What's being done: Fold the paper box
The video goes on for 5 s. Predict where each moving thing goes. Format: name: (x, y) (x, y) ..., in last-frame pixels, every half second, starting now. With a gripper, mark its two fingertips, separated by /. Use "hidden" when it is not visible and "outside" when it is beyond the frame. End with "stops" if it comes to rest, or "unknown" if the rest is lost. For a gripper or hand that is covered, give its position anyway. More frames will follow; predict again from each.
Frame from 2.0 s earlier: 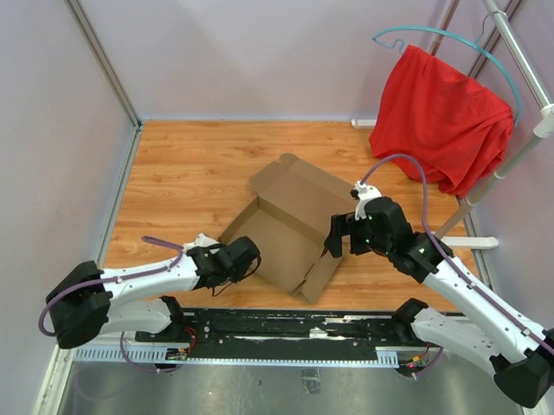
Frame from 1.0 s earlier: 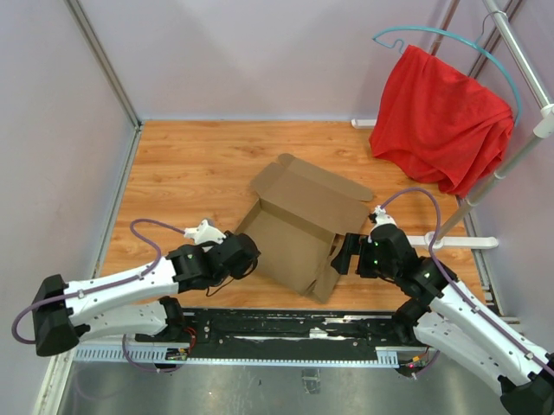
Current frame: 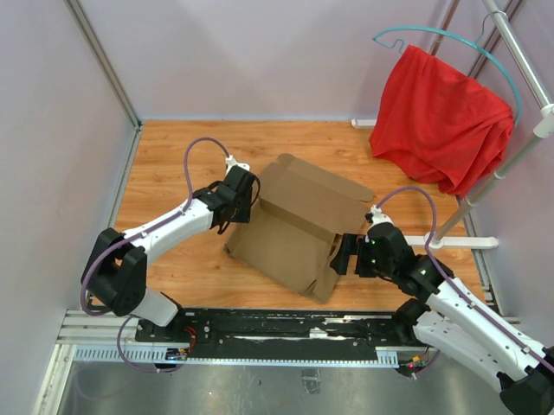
brown cardboard box: (297, 225) (293, 208) (290, 205) (292, 208) (292, 207) (292, 210) (294, 219) (289, 223) stops
robot's left gripper: (232, 214)/(244, 215) (243, 222)/(243, 222) (244, 227)/(244, 227) (245, 232)/(245, 232) (249, 233)/(249, 233) (247, 243)/(249, 244) (241, 252)/(243, 252) (235, 257)/(238, 257) stops
robot's right gripper: (332, 263)/(360, 264) (325, 265)/(351, 262) (309, 275)/(311, 273) (285, 274)/(286, 273) (280, 258)/(281, 257) (279, 250)/(285, 246) (319, 230)/(341, 228) (330, 245)/(353, 248) (327, 252)/(347, 256) (323, 250)/(339, 251) (322, 246)/(338, 249)

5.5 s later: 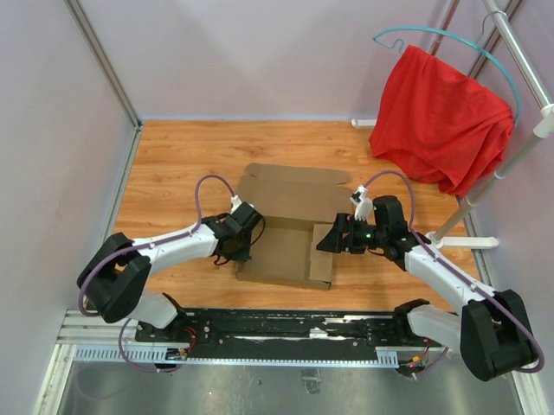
brown cardboard box: (289, 226) (288, 226) (288, 226) (288, 227) (288, 227) (288, 227) (288, 227) (286, 228) (280, 235) stops
robot's left gripper: (242, 257)/(244, 258) (241, 259)/(243, 259) (240, 259)/(242, 259) (241, 258)/(243, 258) (241, 258)/(243, 258) (240, 258)/(242, 258) (239, 258)/(242, 258) (238, 259)/(241, 258) (236, 261)/(246, 259) (226, 254)/(253, 250) (224, 248)/(251, 243)
robot's right gripper: (317, 247)/(333, 247) (317, 258)/(330, 256) (329, 258)/(331, 257) (328, 253)/(334, 250) (327, 256)/(341, 249) (325, 246)/(331, 244) (320, 242)/(336, 236) (325, 249)/(333, 247) (325, 243)/(326, 242) (321, 244)/(333, 239) (325, 235)/(340, 230)

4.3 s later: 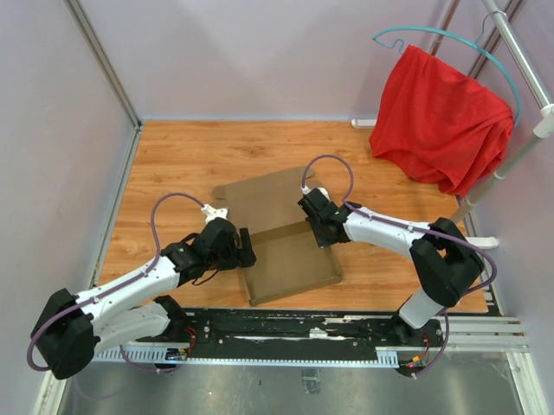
robot's left gripper: (227, 260)/(255, 257) (224, 248)/(250, 244) (218, 230)/(243, 221) (211, 221)/(233, 211) (213, 224)/(234, 214) (215, 213)/(236, 205) (221, 210)/(241, 202) (228, 209)/(246, 203) (232, 208)/(250, 202) (237, 207)/(254, 202) (239, 206)/(257, 202)
robot's right gripper: (326, 241)/(327, 240) (318, 243)/(343, 234) (341, 209)/(346, 209) (324, 191)/(340, 196) (317, 198)/(330, 200) (313, 202)/(326, 203) (306, 201)/(320, 199) (293, 207)/(307, 202) (288, 208)/(301, 204) (285, 212)/(298, 208) (284, 212)/(297, 207)

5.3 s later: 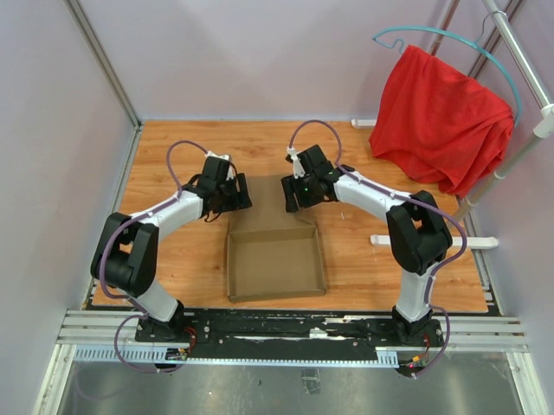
brown cardboard box: (273, 239) (273, 239) (273, 239) (273, 239) (273, 239) (273, 239) (274, 240) (284, 244) (294, 242) (297, 233) (296, 224)
robot's left gripper: (232, 207)/(251, 204) (223, 199)/(244, 195) (230, 198)/(250, 194) (240, 198)/(258, 195) (245, 202)/(264, 199) (241, 199)/(261, 197) (230, 196)/(251, 194) (228, 195)/(249, 192) (222, 185)/(246, 181) (219, 181)/(243, 177) (225, 173)/(246, 172)
robot's right gripper: (287, 211)/(302, 205) (297, 200)/(314, 195) (296, 204)/(313, 199) (291, 205)/(306, 201) (289, 209)/(304, 204) (292, 207)/(308, 202) (303, 197)/(310, 195) (309, 198)/(311, 198) (319, 191)/(320, 190) (330, 189)/(331, 189) (336, 183)/(336, 183)

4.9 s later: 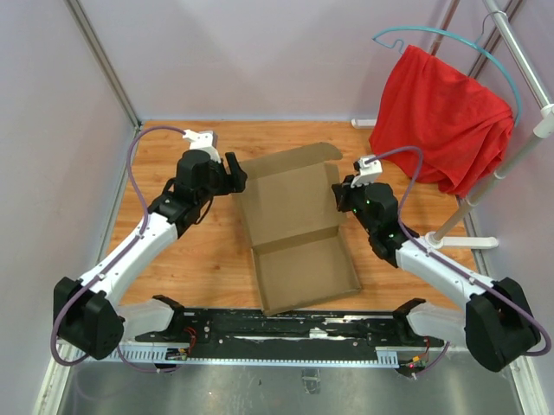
brown cardboard box: (296, 225) (294, 220) (291, 219) (294, 216) (303, 211) (309, 209) (314, 211) (314, 210) (313, 211) (313, 224) (313, 227)
robot's left gripper: (223, 176)/(245, 174) (227, 171)/(244, 172) (232, 175)/(232, 175) (237, 181)/(237, 181) (242, 192)/(242, 192) (250, 194)/(250, 194) (260, 203)/(260, 203) (254, 190)/(254, 190) (255, 199)/(255, 199) (260, 214)/(260, 214) (254, 220)/(254, 220)
robot's right gripper: (334, 184)/(335, 184) (338, 182)/(339, 182) (337, 185)/(338, 184) (330, 206)/(344, 201) (315, 228)/(329, 218) (280, 234)/(294, 219) (270, 240)/(286, 220) (258, 228)/(277, 212) (270, 212)/(276, 208) (280, 235)/(295, 223) (338, 229)/(360, 220)

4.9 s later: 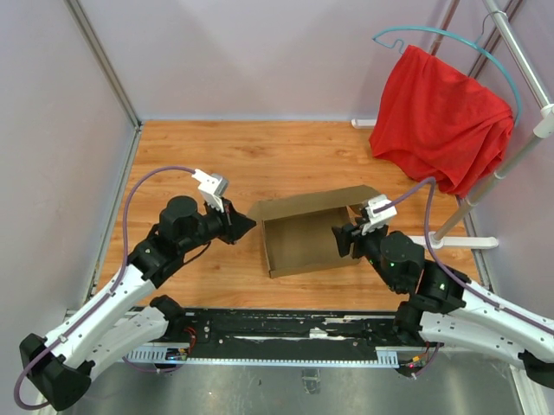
brown cardboard box: (313, 230) (313, 218) (313, 217) (313, 217) (313, 217) (315, 221) (317, 230) (315, 229) (324, 219) stops
robot's left gripper: (255, 222)/(255, 222) (253, 202)/(253, 202) (253, 201)/(253, 201) (253, 201)/(253, 201) (254, 201)/(254, 201) (257, 210)/(257, 210) (262, 220)/(262, 220) (262, 225)/(262, 225) (266, 204)/(266, 204) stops
robot's right gripper: (333, 226)/(353, 218) (361, 221)/(388, 217) (351, 204)/(378, 198) (342, 193)/(366, 186) (341, 191)/(349, 189) (341, 205)/(356, 200) (356, 218)/(377, 211) (342, 221)/(361, 213) (309, 239)/(325, 225) (288, 246)/(305, 229) (265, 237)/(282, 220)

